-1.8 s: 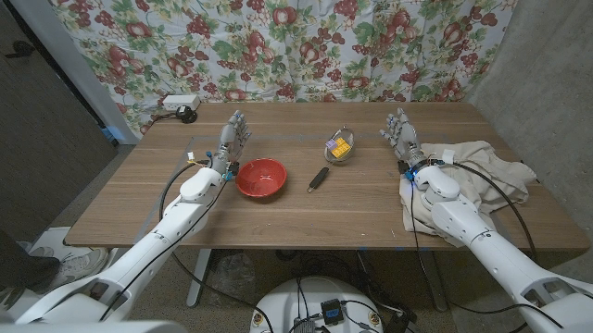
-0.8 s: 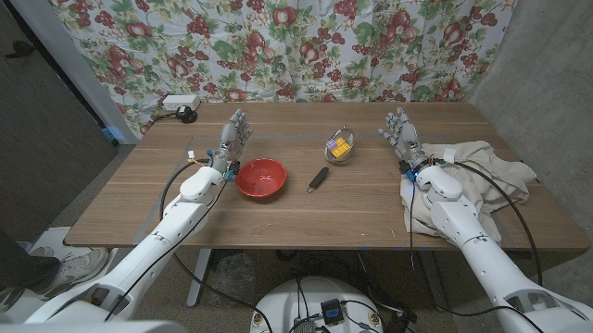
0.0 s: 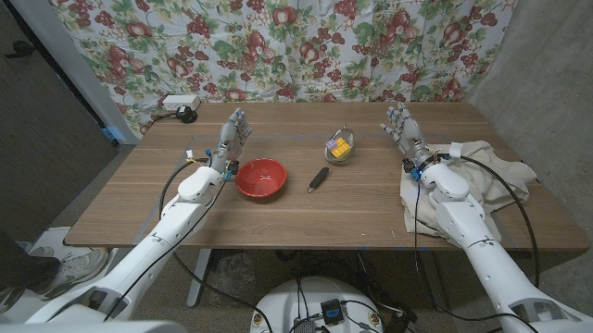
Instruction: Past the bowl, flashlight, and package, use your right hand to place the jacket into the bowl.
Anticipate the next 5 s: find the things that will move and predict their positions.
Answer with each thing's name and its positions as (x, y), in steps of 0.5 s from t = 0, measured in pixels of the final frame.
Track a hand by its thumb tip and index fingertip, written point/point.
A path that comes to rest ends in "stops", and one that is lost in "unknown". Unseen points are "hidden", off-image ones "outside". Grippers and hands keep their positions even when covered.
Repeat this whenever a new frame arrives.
left robot hand: (238, 109)/(244, 113) (238, 109)/(243, 113) (238, 108)/(243, 112) (237, 108)/(242, 112) (232, 107)/(237, 111) (227, 108)/(232, 112) (224, 109)/(229, 112) stops
right robot hand: (400, 104)/(390, 109) (403, 101)/(393, 105) (406, 98)/(396, 101) (409, 95)/(399, 97) (412, 93)/(402, 95) (417, 92)/(408, 94) (421, 90)/(413, 92) (423, 90)/(417, 89) (425, 90)/(421, 88) (429, 92)/(426, 89) (431, 96)/(430, 91)

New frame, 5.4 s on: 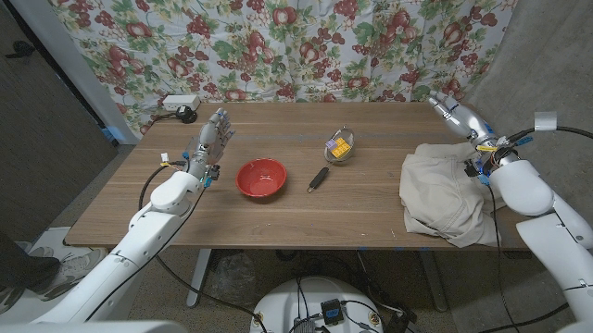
right robot hand: (430, 100)/(433, 93) (427, 104)/(435, 95) (424, 109)/(434, 98) (424, 114)/(434, 101) (425, 119)/(434, 104) (425, 125)/(436, 108) (424, 131)/(437, 111) (423, 137)/(437, 115) (422, 142)/(434, 120) (422, 147)/(432, 126) (421, 153)/(433, 130)

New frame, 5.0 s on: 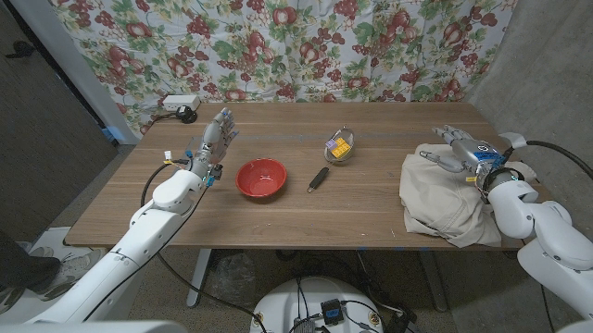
right robot hand: (421, 153)/(433, 130) (422, 157)/(435, 134) (422, 160)/(435, 137) (423, 163)/(435, 141) (423, 165)/(435, 144) (424, 168)/(436, 147) (424, 170)/(436, 150) (424, 173)/(436, 153) (423, 176)/(435, 156) stops

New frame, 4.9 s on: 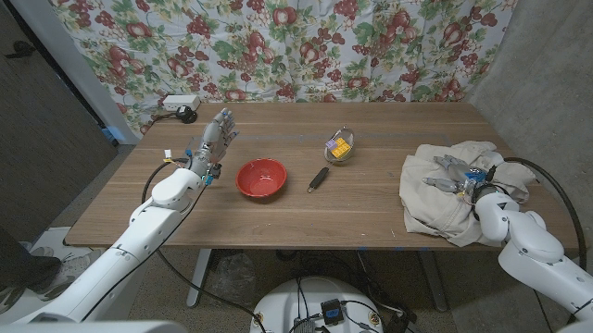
right robot hand: (423, 179)/(434, 159) (422, 179)/(433, 161) (421, 179)/(433, 163) (425, 181)/(434, 165) (429, 182)/(435, 167) (432, 183)/(436, 169) (435, 182)/(437, 170) (438, 180)/(437, 171) (439, 176)/(437, 169) (439, 166)/(437, 161) (437, 159)/(436, 154)

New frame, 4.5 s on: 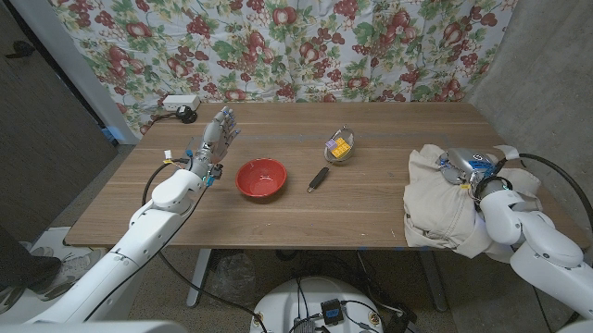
beige jacket: (465, 200) (461, 197) (458, 195) (453, 191) (449, 188) (444, 184) (441, 179) (438, 175) (435, 171) (433, 166) (430, 161)
left robot hand: (225, 107)/(231, 111) (224, 107)/(229, 111) (223, 106)/(228, 110) (222, 106)/(228, 109) (222, 106)/(227, 108) (220, 105)/(226, 108) (218, 105)/(225, 107) (216, 105)/(223, 107) (214, 105)/(221, 107) stops
right robot hand: (439, 166)/(437, 161) (437, 159)/(436, 154) (435, 151)/(434, 147) (435, 143)/(433, 140) (436, 137)/(434, 133) (436, 130)/(434, 127) (433, 125)/(431, 121) (429, 118)/(428, 114) (427, 113)/(425, 108) (424, 107)/(423, 103) (420, 102)/(417, 97)

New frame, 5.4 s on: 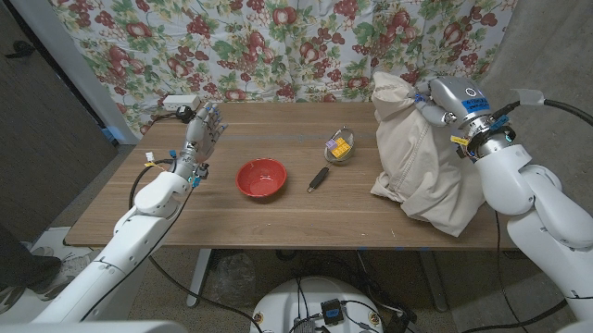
beige jacket: (427, 157) (423, 153) (418, 148) (411, 143) (405, 137) (396, 131) (386, 126) (376, 120) (365, 116) (354, 114) (343, 113)
left robot hand: (208, 105)/(215, 106) (208, 105)/(215, 106) (207, 105)/(214, 105) (205, 104)/(212, 105) (203, 104)/(211, 105) (200, 105)/(208, 105) (197, 105)/(205, 105) (195, 104)/(204, 105) (195, 104)/(202, 105) stops
right robot hand: (416, 97)/(413, 93) (412, 92)/(410, 87) (408, 85)/(405, 80) (404, 79)/(400, 74) (398, 71)/(393, 67) (390, 63)/(385, 59) (378, 57)/(373, 52) (364, 51)/(359, 46) (350, 45)/(345, 39) (336, 41)/(330, 35) (321, 38)/(315, 32)

